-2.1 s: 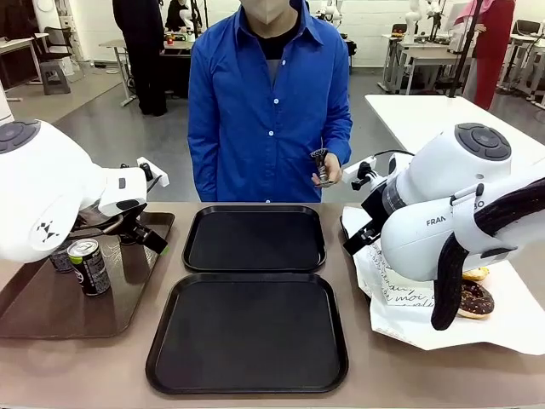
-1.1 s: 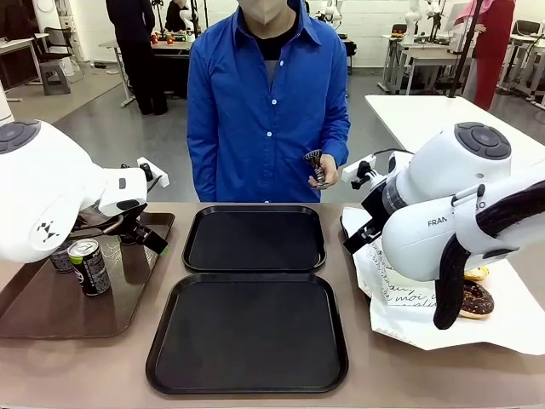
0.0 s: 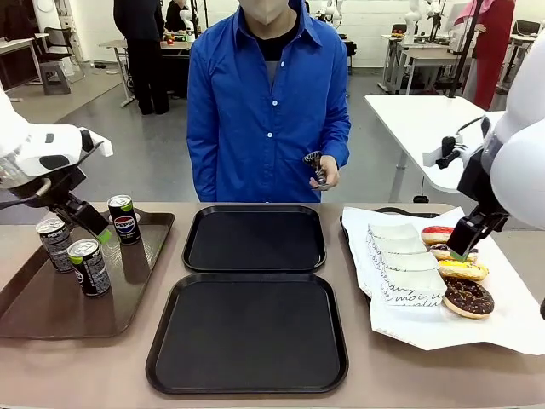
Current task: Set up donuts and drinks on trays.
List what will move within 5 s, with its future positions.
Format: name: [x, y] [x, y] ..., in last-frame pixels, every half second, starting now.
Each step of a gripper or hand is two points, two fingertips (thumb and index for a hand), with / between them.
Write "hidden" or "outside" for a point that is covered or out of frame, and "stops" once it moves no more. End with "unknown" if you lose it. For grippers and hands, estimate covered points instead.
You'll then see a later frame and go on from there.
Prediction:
red glazed donut: [442, 236] [442, 236] [442, 236] [442, 236] [442, 236] [442, 228] [438, 224] [434, 199] [429, 181] [422, 172] [383, 166]
white paper box with script: [393, 238] [393, 238] [393, 238] [393, 238] [393, 238] [393, 238] [393, 238] [391, 238] [389, 239] [388, 239] [352, 227]
metal tongs: [317, 170] [320, 171] [371, 170] [449, 181] [485, 196] [479, 185] [473, 179] [435, 183] [409, 183] [403, 177] [377, 172]
hand on the left: outside outside outside outside outside outside outside outside [308, 192]/[313, 204] [346, 214]/[353, 231] [329, 210]/[335, 228]
hand on the right: [329, 182]/[311, 181] [333, 184]/[315, 182] [371, 165]/[381, 184] [450, 170]/[470, 181] [482, 193]/[491, 207] [479, 185]/[485, 197] [469, 175]/[477, 187] [435, 179]/[431, 190] [411, 180]/[399, 191] [401, 176]/[390, 187] [379, 171]/[369, 183]
robot's left gripper: [105, 238]/[75, 221] [101, 227]/[73, 223] outside outside outside outside outside outside outside [42, 165]/outside [94, 221]/[53, 219]
robot's right gripper: [493, 229]/[459, 256] [490, 235]/[457, 248] outside outside outside stops

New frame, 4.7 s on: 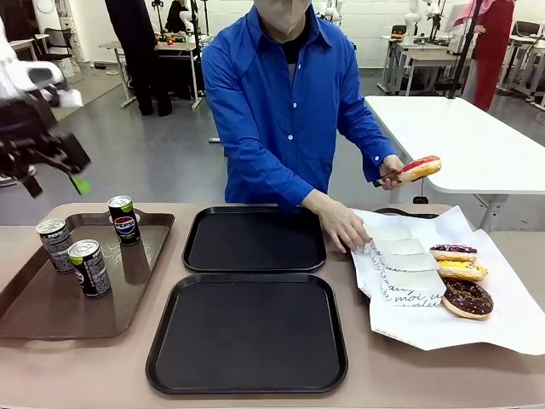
red glazed donut: [419, 169] [359, 164] [298, 160] [261, 178] [257, 192] [285, 231] [291, 240] stops
white paper box with script: [387, 239] [328, 219] [269, 199] [257, 197] [257, 206] [284, 241] [291, 250] stops
metal tongs: [400, 175] [362, 170] [324, 165] [311, 168] [322, 147] [346, 146] [345, 149] [331, 151] [327, 151] [335, 157] [374, 174]
black Pepsi can: [89, 268] [89, 268] [89, 268] [89, 268] [89, 268] [89, 268] [89, 268] [89, 268] [83, 270] [80, 270] [76, 262]
hand on the left: [362, 222]/[370, 241] [307, 202]/[311, 220] [251, 181]/[253, 199] [239, 180]/[241, 194] [238, 189]/[240, 203] [265, 225]/[267, 241] [248, 189]/[245, 199] outside outside outside outside
hand on the right: [398, 175]/[386, 185] [366, 169]/[359, 181] [334, 163]/[332, 178] [318, 164]/[312, 176] [331, 154]/[321, 169] [348, 152]/[334, 164] [345, 153]/[331, 166] [330, 156]/[315, 167] [326, 155]/[311, 167] [335, 160]/[322, 171] [376, 171]/[372, 186]
robot's left gripper: [83, 193]/[40, 196] [92, 231]/[51, 226] [92, 236]/[51, 231] [94, 234]/[55, 229] [105, 252]/[62, 247] [109, 250]/[66, 247] [107, 259]/[65, 255] [103, 259]/[75, 257] [89, 263]/[82, 262] [97, 262]/[71, 260] [93, 253]/[66, 250]

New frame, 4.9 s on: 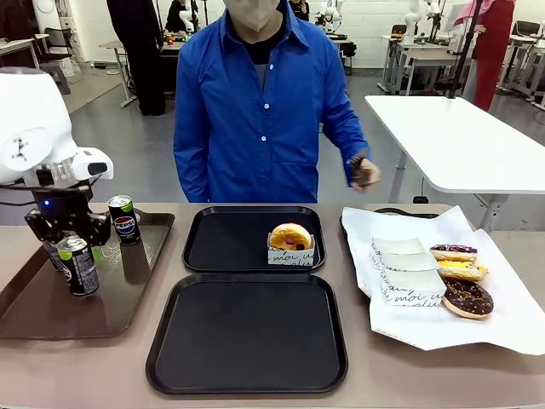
purple glazed donut: [454, 253] [454, 253] [454, 253] [446, 242] [445, 222] [427, 182] [412, 159] [395, 146] [347, 143] [258, 154] [261, 175]
white paper box with script: [399, 252] [399, 252] [399, 252] [399, 252] [399, 252] [399, 252] [399, 252] [379, 228] [333, 202] [255, 181] [261, 187]
metal tongs: [360, 170] [432, 190] [492, 210] [481, 202] [477, 187] [430, 175] [411, 162] [401, 154] [369, 151] [302, 155] [307, 148]
black Pepsi can: [78, 266] [68, 247] [61, 233] [63, 233] [134, 209] [181, 207] [88, 230] [54, 239] [57, 242] [78, 244] [161, 214]
hand on the left: outside outside outside outside [222, 192]/[219, 201] [322, 200]/[327, 209] [369, 224]/[376, 241] [358, 213]/[363, 232] [314, 190]/[317, 207] [238, 165]/[240, 178] [243, 174]/[245, 183]
hand on the right: [362, 168]/[356, 182] [432, 184]/[438, 200] [489, 203]/[502, 222] [479, 197]/[487, 211] [471, 178]/[485, 190] [426, 167]/[436, 184] [417, 158]/[415, 175] [409, 151]/[402, 168] [376, 147]/[367, 163] [308, 147]/[301, 160] [314, 144]/[310, 158]
robot's left gripper: [95, 258]/[69, 255] [82, 225]/[53, 220] [81, 223]/[52, 220] [83, 224]/[54, 220] [146, 204]/[121, 198] [207, 200]/[186, 192] [111, 220]/[90, 213] [68, 234]/[45, 226] [67, 234]/[45, 225] [96, 238]/[75, 229] [174, 211]/[155, 203]

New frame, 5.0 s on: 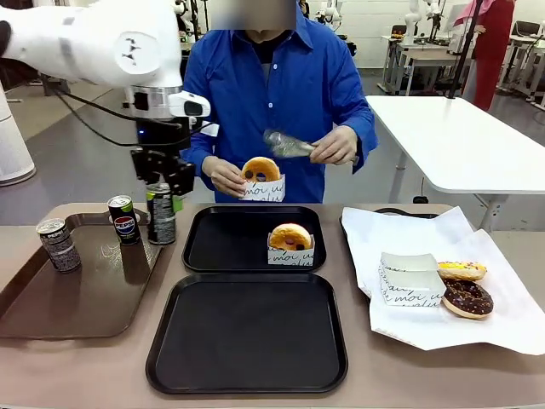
purple glazed donut: [261, 175] [287, 275] [302, 341] stops
yellow glazed donut: [462, 271] [462, 271] [462, 271] [462, 271] [462, 271] [462, 271] [462, 271] [462, 271] [462, 271] [454, 262] [441, 238]
white paper box with script: [261, 187] [288, 288] [303, 350] stops
metal tongs: [307, 148] [340, 138] [358, 133] [342, 137] [319, 133] [319, 134] [338, 146] [431, 189] [496, 225] [489, 222] [469, 205]
black Pepsi can: [161, 214] [117, 212] [68, 214] [88, 215] [147, 205] [198, 210] [210, 219] [211, 226] stops
hand on the left: [243, 174]/[245, 183] [265, 264]/[267, 284] [269, 300]/[269, 325] [227, 200]/[224, 209] [202, 199]/[198, 207] outside outside outside outside outside outside
hand on the right: [314, 144]/[310, 158] [347, 141]/[337, 154] [365, 142]/[351, 153] [348, 149]/[335, 156] [327, 147]/[311, 153] [327, 148]/[311, 155] [353, 156]/[339, 168] [435, 185]/[442, 202] [493, 219]/[510, 242] [484, 214]/[497, 235] [465, 195]/[478, 209]
robot's left gripper: [174, 211]/[155, 203] [175, 207]/[157, 200] [81, 206]/[61, 198] [98, 208]/[79, 200] [173, 201]/[153, 193] [215, 207]/[197, 199] [224, 216]/[206, 209] [225, 227]/[206, 220] [228, 229]/[200, 218] [222, 223]/[190, 212] [212, 214]/[174, 206]

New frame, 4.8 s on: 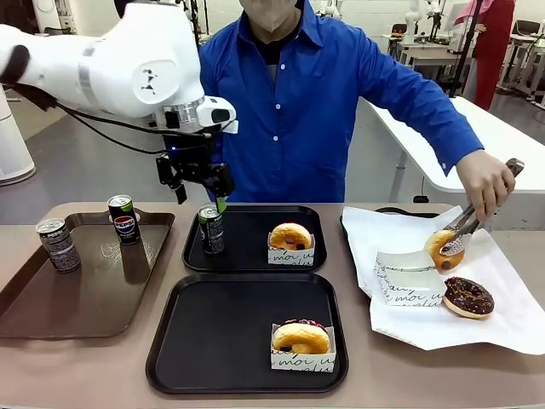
yellow glazed donut: [445, 251] [436, 218] [416, 190] [401, 170] [410, 162] [419, 158] [343, 151] [278, 151] [267, 175] [278, 201] [289, 216]
white paper box with script: [404, 267] [404, 267] [404, 267] [404, 267] [404, 267] [400, 259] [326, 218] [267, 186] [265, 190] [277, 210] [289, 224]
metal tongs: [477, 213] [457, 193] [413, 185] [383, 177] [389, 172] [397, 169] [355, 161] [319, 157] [311, 158] [330, 144] [348, 134]
hand on the left: outside outside outside [227, 187]/[223, 195] [337, 207]/[340, 222] [380, 248]/[382, 268] [307, 205]/[311, 222] [250, 171]/[253, 183] [249, 176]/[252, 186] [259, 194]/[264, 207] [261, 196]/[258, 204]
hand on the right: [471, 203]/[482, 221] [456, 183]/[471, 192] [410, 179]/[409, 191] [379, 175]/[369, 187] [386, 172]/[375, 184] [394, 169]/[381, 180] [358, 158]/[348, 168] [325, 150]/[318, 161] [315, 150]/[306, 164] [340, 144]/[330, 157] [364, 141]/[352, 153]
robot's left gripper: [220, 211]/[184, 203] [216, 213]/[179, 206] [210, 206]/[172, 200] [100, 173]/[54, 173] [66, 188]/[20, 193] [74, 195]/[31, 201] [73, 196]/[30, 201] [68, 211]/[26, 208] [70, 222]/[29, 220] [72, 229]/[33, 228] [74, 233]/[35, 231]

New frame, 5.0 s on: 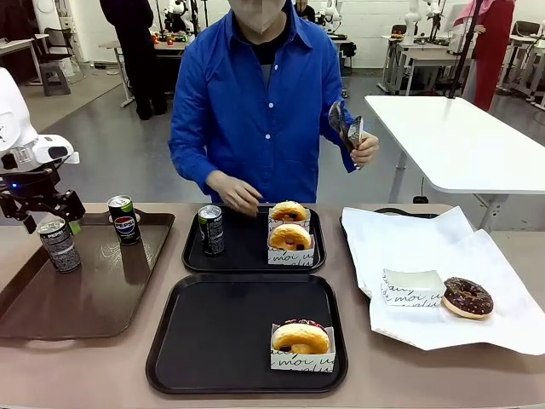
chocolate sprinkle donut: [468, 297] [468, 297] [468, 297] [468, 297] [468, 297] [468, 297] [468, 297] [469, 302] [457, 280] [349, 196] [277, 161]
white paper box with script: [413, 288] [413, 288] [413, 288] [413, 288] [413, 288] [411, 286] [357, 229] [283, 182] [260, 184] [268, 184] [274, 180]
metal tongs: [348, 134] [333, 137] [346, 143] [360, 148] [373, 153] [392, 166] [423, 202] [445, 243] [439, 246] [369, 185] [327, 149]
black Pepsi can: [58, 245] [58, 245] [42, 236] [27, 227] [11, 218] [8, 224] [32, 221] [102, 235] [162, 263] [177, 274] [191, 273]
hand on the left: [261, 196]/[258, 204] [203, 200]/[198, 206] [242, 197]/[238, 205] [282, 195]/[277, 203] [322, 192]/[317, 201] [372, 250]/[375, 262] [337, 213]/[345, 228] [264, 166]/[272, 182] [247, 166]/[248, 183] [252, 168]/[256, 181] [254, 166]/[259, 180]
hand on the right: [364, 141]/[352, 153] [345, 149]/[330, 158] [356, 153]/[342, 162] [367, 156]/[353, 166] [378, 159]/[364, 170] [393, 165]/[379, 176] [420, 189]/[406, 202] [441, 225]/[424, 236] [440, 230]/[423, 239] [378, 177]/[369, 188] [337, 145]/[333, 158]
robot's left gripper: [74, 233]/[35, 231] [67, 239]/[55, 239] [64, 241]/[55, 241] [65, 237]/[40, 237] [24, 211]/outside [18, 217]/outside [30, 214]/outside [127, 231]/[104, 218] [184, 269]/[166, 253] [191, 277]/[174, 260] [202, 274]/[185, 258]

